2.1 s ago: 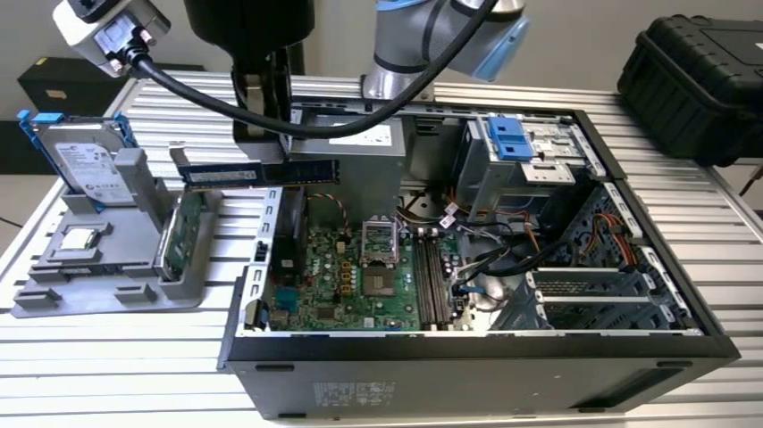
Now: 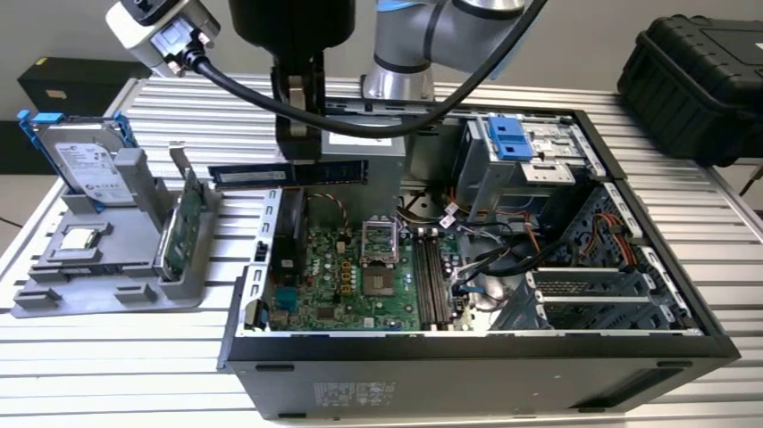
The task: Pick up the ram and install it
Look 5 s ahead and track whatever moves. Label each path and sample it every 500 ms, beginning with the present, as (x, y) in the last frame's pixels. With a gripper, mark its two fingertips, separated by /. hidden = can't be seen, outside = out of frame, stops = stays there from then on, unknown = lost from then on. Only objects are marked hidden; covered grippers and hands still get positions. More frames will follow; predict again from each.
RAM stick: (288, 175) (296, 175) (303, 176) (310, 176) (316, 176) (322, 176) (328, 176) (335, 176) (341, 176) (347, 176) (353, 176)
gripper: (306, 174)/(306, 174) (313, 174)/(313, 174) (321, 175)/(321, 175) (326, 175)/(326, 175) (332, 175)/(332, 175) (338, 175)/(338, 175) (345, 175)/(345, 175) (352, 175)/(352, 175) (358, 175)/(358, 175) (364, 175)/(364, 175) (369, 176)/(369, 176)

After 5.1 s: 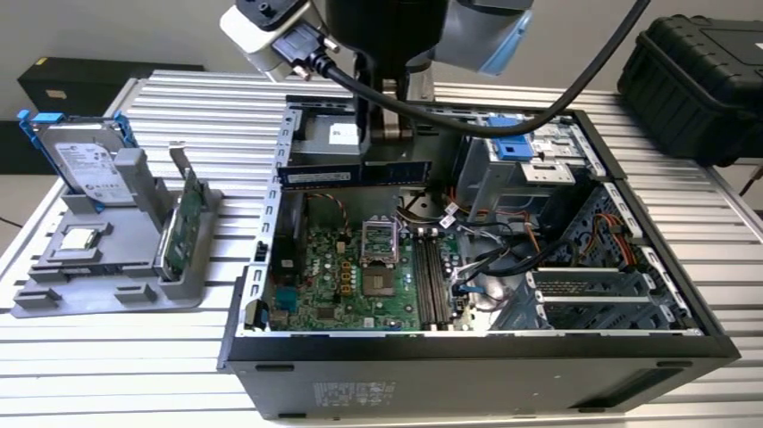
RAM stick: (354, 176) (361, 176) (367, 176) (375, 176) (383, 176) (391, 177) (399, 177) (405, 177) (411, 177) (417, 177) (419, 177)
gripper: (370, 176)/(370, 176) (376, 176)/(376, 176) (384, 176)/(384, 176) (392, 176)/(392, 176) (400, 176)/(400, 176) (408, 176)/(408, 176) (415, 177)/(415, 177) (421, 177)/(421, 177) (427, 177)/(427, 177) (432, 177)/(432, 177) (435, 177)/(435, 177)

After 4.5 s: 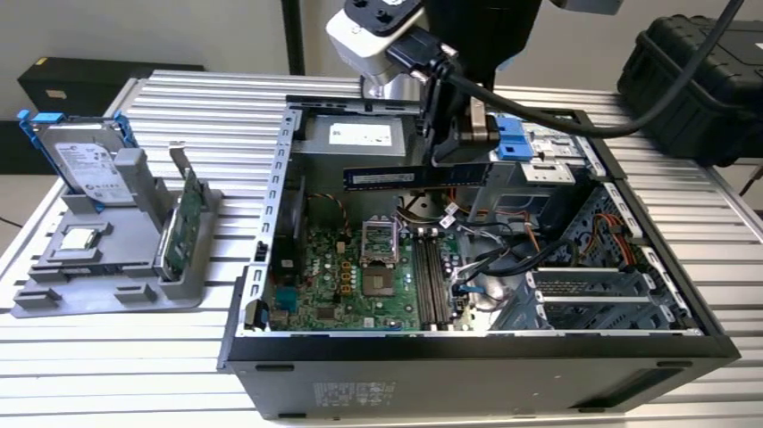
RAM stick: (417, 177) (419, 177) (421, 177) (424, 177) (427, 177) (431, 177) (434, 177) (438, 177) (441, 177) stops
gripper: (432, 177)/(432, 177) (435, 177)/(435, 177) (436, 177)/(436, 177) (439, 177)/(439, 177) (442, 177)/(442, 177) (446, 177)/(446, 177) (449, 177)/(449, 177) (452, 178)/(452, 178) (456, 178)/(456, 178) stops

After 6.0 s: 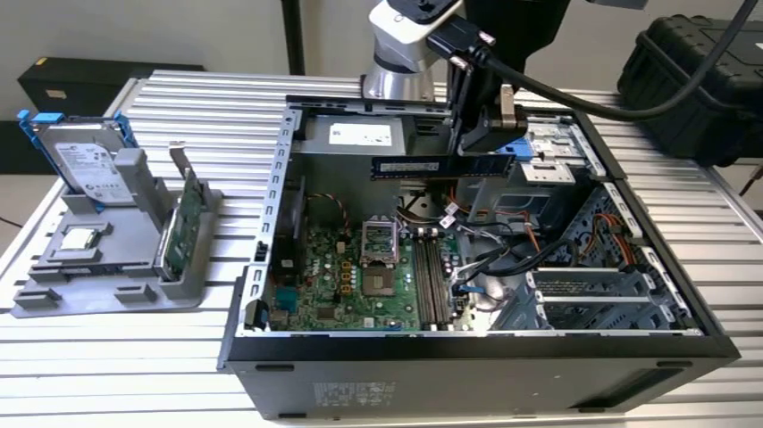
RAM stick: (441, 166) (441, 163) (440, 157) (443, 154) (445, 150) (447, 146) (449, 141) (450, 138) (451, 136) stops
gripper: (456, 167)/(456, 167) (455, 162)/(455, 162) (454, 157)/(454, 157) (456, 155)/(456, 155) (460, 151)/(460, 151) (462, 148)/(462, 148) (461, 142)/(461, 142) (462, 138)/(462, 138) stops

